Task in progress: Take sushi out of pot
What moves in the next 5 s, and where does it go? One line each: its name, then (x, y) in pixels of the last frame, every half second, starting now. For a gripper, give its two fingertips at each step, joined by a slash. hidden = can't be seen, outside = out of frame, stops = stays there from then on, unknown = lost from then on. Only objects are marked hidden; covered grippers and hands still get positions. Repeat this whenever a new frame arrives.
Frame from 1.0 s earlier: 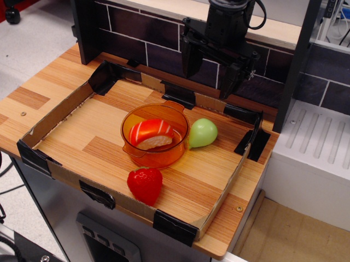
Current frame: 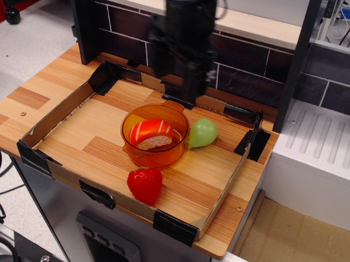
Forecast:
salmon sushi piece: (151, 134) (151, 134) (151, 134) (151, 134) (149, 134) (148, 133) (149, 134) (145, 124) (133, 75) (111, 72) (109, 78)
black robot gripper: (161, 75)/(190, 99) (141, 78)/(165, 103) (136, 91)/(156, 116) (134, 104)/(155, 130) (137, 115)/(157, 142) (138, 123)/(157, 149) (140, 128)/(154, 148) (135, 119)/(148, 135) (120, 67)/(137, 81) (98, 67)/(119, 79) (98, 75)/(119, 86)

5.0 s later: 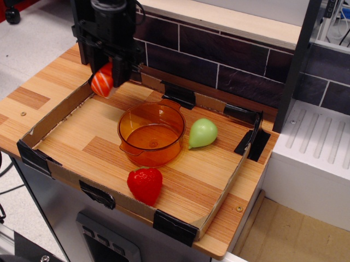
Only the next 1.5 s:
salmon sushi piece: (109, 78) (106, 81) (109, 91) (109, 91)
black robot gripper: (98, 75)/(119, 86) (95, 78)/(116, 88) (92, 79)/(120, 93) (89, 48)/(119, 62)

